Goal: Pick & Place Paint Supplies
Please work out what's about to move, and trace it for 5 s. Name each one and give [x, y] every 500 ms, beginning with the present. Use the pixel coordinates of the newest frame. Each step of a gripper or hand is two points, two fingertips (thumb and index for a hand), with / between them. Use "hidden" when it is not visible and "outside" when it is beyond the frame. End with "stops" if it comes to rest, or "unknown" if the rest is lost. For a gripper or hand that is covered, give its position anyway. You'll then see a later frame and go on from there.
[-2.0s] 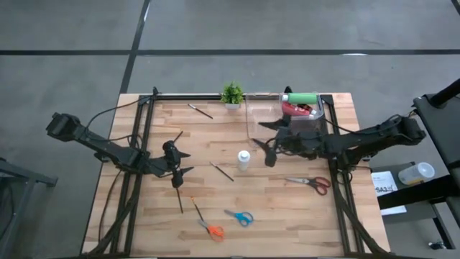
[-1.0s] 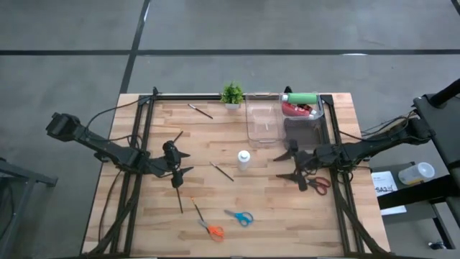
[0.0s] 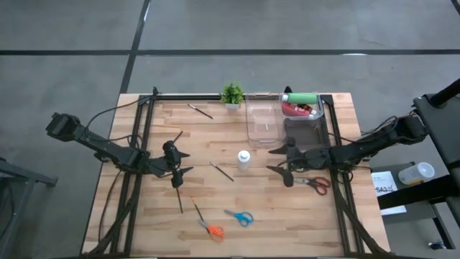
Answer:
robot's right gripper: [266, 166]/[268, 153] [251, 167]/[254, 153] [245, 165]/[249, 152] [243, 164]/[246, 151] [238, 164]/[241, 150] stops

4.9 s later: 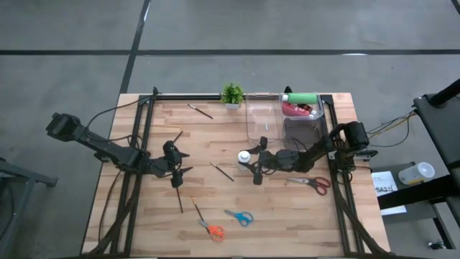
white paint bottle: [244, 160] [254, 151] [265, 141] [276, 131] [286, 116] [299, 98] [305, 98] [310, 100] [310, 102] [307, 106] [305, 109]
human hand: outside outside outside outside outside outside outside outside [344, 255]/[347, 246] [334, 253]/[339, 244] [332, 254]/[336, 245]
robot's right gripper: [238, 161]/[240, 152] [240, 159]/[242, 149] [250, 146]/[253, 136] [268, 129]/[274, 120] [279, 115]/[287, 107] [287, 99]/[295, 92] [292, 89]/[299, 82] [298, 95]/[303, 87] [296, 100]/[300, 92] [293, 107]/[296, 100] [291, 111]/[293, 103]

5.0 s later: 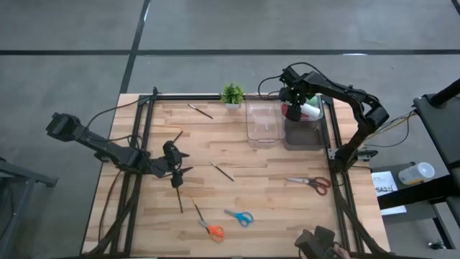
robot's right gripper: [291, 111]/[293, 103] [291, 111]/[293, 103] [292, 112]/[293, 104] [290, 112]/[293, 102] [290, 112]/[293, 102] [291, 107]/[295, 96] [282, 98]/[288, 87] [266, 110]/[271, 98] [260, 126]/[264, 113] [259, 149]/[261, 135] [254, 168]/[256, 154]

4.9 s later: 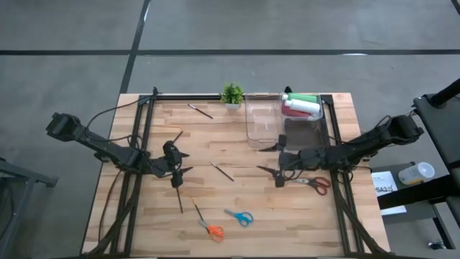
robot's right gripper: [257, 166]/[258, 152] [237, 172]/[239, 159] [225, 170]/[230, 157] [226, 170]/[230, 158] [225, 176]/[229, 164] [218, 174]/[223, 163] [220, 175]/[225, 165] [221, 176]/[226, 166] [224, 174]/[225, 170] stops

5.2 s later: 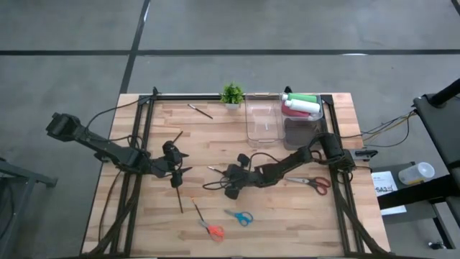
black-handled paintbrush: [221, 172] [223, 171] [223, 171] [224, 171] [226, 169] [235, 162] [246, 155] [266, 146] [287, 140] [292, 141] [298, 142]
robot's right gripper: [225, 173]/[225, 173] [226, 173]/[226, 173] [226, 173]/[226, 172] [227, 173]/[227, 173] [227, 171]/[227, 171] [231, 167]/[231, 167] [248, 156]/[248, 155] [266, 148]/[267, 147] [293, 141]/[293, 140] [309, 144]/[310, 144] [309, 143]/[310, 142]

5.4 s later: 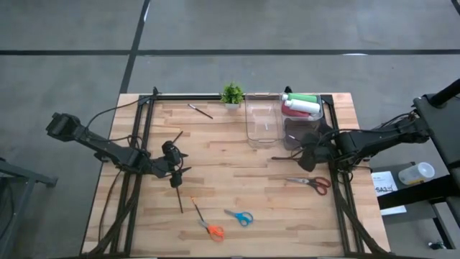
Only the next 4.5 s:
robot's right gripper: [304, 144]/[304, 144] [308, 145]/[308, 144] [313, 139]/[313, 139] [307, 136]/[307, 136] [308, 139]/[308, 139] [306, 141]/[306, 141] [306, 143]/[306, 139] [306, 143]/[306, 139] [305, 141]/[305, 137] [299, 135]/[299, 130]

